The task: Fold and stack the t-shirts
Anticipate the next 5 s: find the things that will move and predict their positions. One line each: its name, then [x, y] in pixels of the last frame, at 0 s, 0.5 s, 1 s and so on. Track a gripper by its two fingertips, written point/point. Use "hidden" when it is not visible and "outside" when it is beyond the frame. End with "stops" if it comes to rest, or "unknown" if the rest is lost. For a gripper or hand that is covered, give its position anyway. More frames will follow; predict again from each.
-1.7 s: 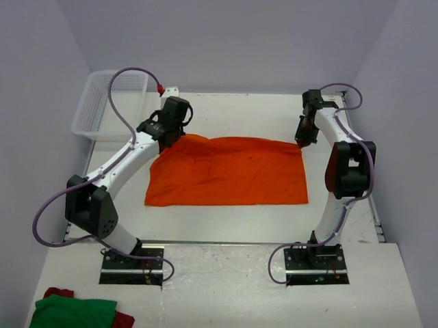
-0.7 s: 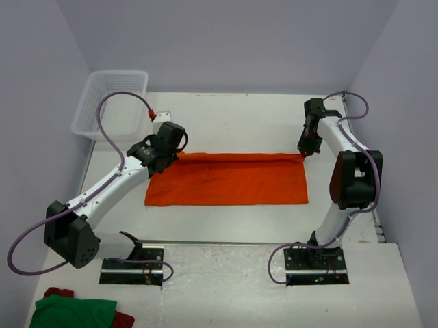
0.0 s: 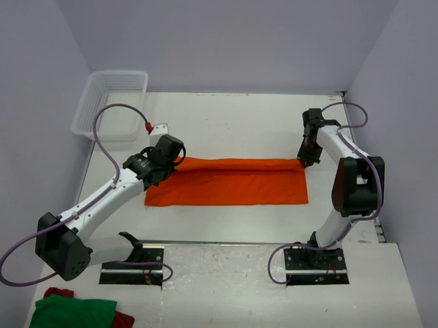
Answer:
robot's left gripper: [164, 165]/[164, 165] [162, 173]/[168, 172] [163, 175]/[173, 173] [171, 170]/[180, 169] [174, 171]/[183, 171] [174, 174]/[182, 174] [162, 174]/[172, 173] [153, 170]/[166, 167] [153, 161]/[163, 157] [152, 159]/[161, 156] [158, 159]/[164, 156]
robot's right gripper: [305, 166]/[305, 166] [302, 169]/[308, 171] [300, 155]/[306, 158] [298, 161]/[305, 164] [299, 163]/[303, 164] [302, 157]/[302, 157] [300, 157]/[302, 158] [292, 151]/[299, 153] [284, 153]/[288, 154] [288, 159]/[288, 159] [287, 160]/[287, 160]

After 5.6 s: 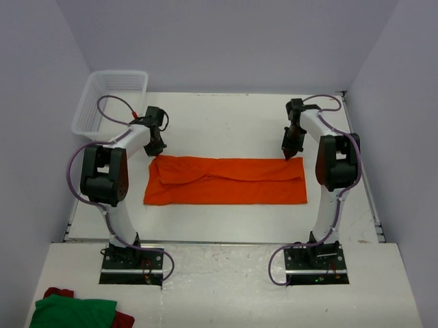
robot's left gripper: [156, 155]/[156, 155] [154, 147]/[157, 146] [158, 138]/[171, 133] [184, 159]/[198, 157] [185, 164]/[197, 163] [190, 162]/[192, 162] [188, 161]/[188, 161] [194, 173]/[194, 173] [181, 196]/[194, 195] [185, 191]/[185, 191] [176, 170]/[176, 170]
robot's right gripper: [287, 159]/[287, 159] [287, 161]/[287, 161] [287, 163]/[287, 163] [293, 142]/[293, 142] [292, 146]/[292, 146] [291, 148]/[291, 148] [288, 149]/[288, 149] [287, 151]/[287, 151] [285, 153]/[285, 153] [284, 153]/[284, 153] [281, 155]/[281, 155]

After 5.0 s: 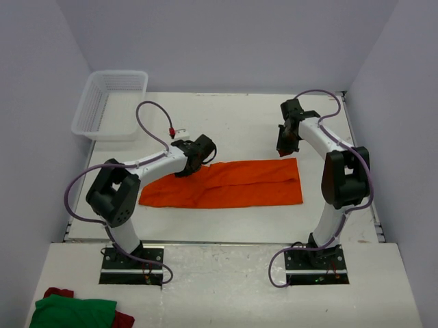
robot's left gripper: [178, 172]/[178, 172] [172, 164]/[172, 164] [166, 169]/[166, 169] [161, 167]/[161, 167] [167, 160]/[167, 160] [178, 177]/[178, 177] [183, 190]/[183, 190] [187, 187]/[187, 187] [187, 185]/[187, 185] [192, 191]/[192, 191] [208, 195]/[208, 195]
robot's right gripper: [281, 155]/[281, 155] [270, 158]/[270, 158] [262, 166]/[262, 166] [261, 166]/[261, 166] [265, 157]/[265, 157] [276, 149]/[276, 149] [286, 163]/[286, 163] [291, 178]/[291, 178] [291, 182]/[291, 182] [294, 166]/[294, 166] [288, 165]/[288, 165]

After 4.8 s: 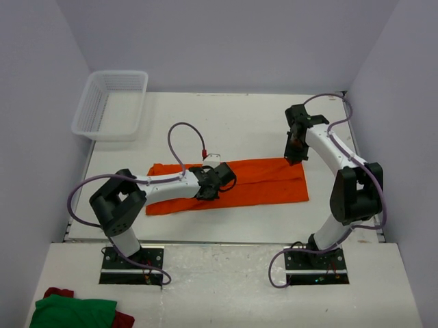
orange t-shirt: [227, 185] [227, 185] [227, 185] [227, 184] [227, 181] [225, 176] [220, 172] [218, 171] [219, 171] [215, 170] [210, 165]
robot's left gripper: [207, 194]/[207, 194] [191, 195]/[191, 195] [176, 189]/[176, 189] [174, 180]/[174, 180] [180, 163]/[180, 163] [206, 134]/[206, 134] [208, 124]/[208, 124] [205, 108]/[205, 108] [211, 125]/[211, 125] [210, 132]/[210, 132] [209, 123]/[209, 123]
robot's right gripper: [291, 164]/[291, 164] [276, 168]/[276, 168] [264, 173]/[264, 173] [260, 181]/[260, 181] [255, 189]/[255, 189] [236, 194]/[236, 194] [214, 189]/[214, 189] [238, 163]/[238, 163] [250, 190]/[250, 190] [246, 203]/[246, 203] [227, 211]/[227, 211]

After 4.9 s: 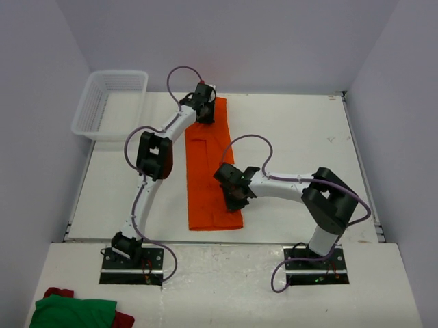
robot's left gripper: [210, 124]/[210, 124] [208, 123]/[208, 123] [192, 80]/[206, 81] [177, 181]/[183, 180] [176, 200]/[185, 199] [174, 203]/[187, 201] [176, 217]/[188, 215] [182, 223]/[191, 221] [191, 225]/[191, 225] [189, 230]/[189, 230] [188, 232]/[188, 232]
robot's right gripper: [231, 211]/[231, 211] [229, 210]/[229, 210] [233, 184]/[254, 181] [242, 219]/[251, 219] [232, 222]/[241, 223] [235, 221]/[235, 221] [234, 221]/[234, 221] [235, 221]/[235, 221] [235, 221]/[235, 221] [238, 225]/[238, 225] [239, 228]/[239, 228]

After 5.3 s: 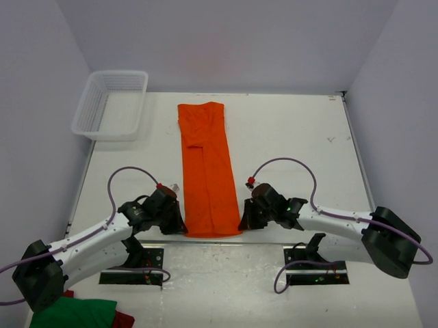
orange t-shirt: [207, 171] [205, 151] [205, 146] [205, 144] [205, 143] [205, 143] [205, 143] [205, 143] [203, 142] [198, 139] [198, 139]
robot's left gripper: [187, 231]/[187, 231] [183, 181]/[183, 181] [186, 156]/[186, 156] [187, 147]/[187, 147] [183, 147]/[183, 147] [170, 135]/[186, 131] [209, 144]/[209, 144] [217, 158]/[217, 158] [217, 162]/[217, 162] [205, 151]/[205, 151] [206, 149]/[206, 149]
robot's right gripper: [238, 228]/[238, 228] [229, 171]/[229, 171] [229, 152]/[229, 152] [228, 141]/[228, 141] [226, 141]/[226, 141] [222, 126]/[235, 126] [245, 122]/[245, 122] [221, 157]/[221, 157] [222, 161]/[222, 161] [217, 177]/[217, 177] [220, 178]/[220, 178]

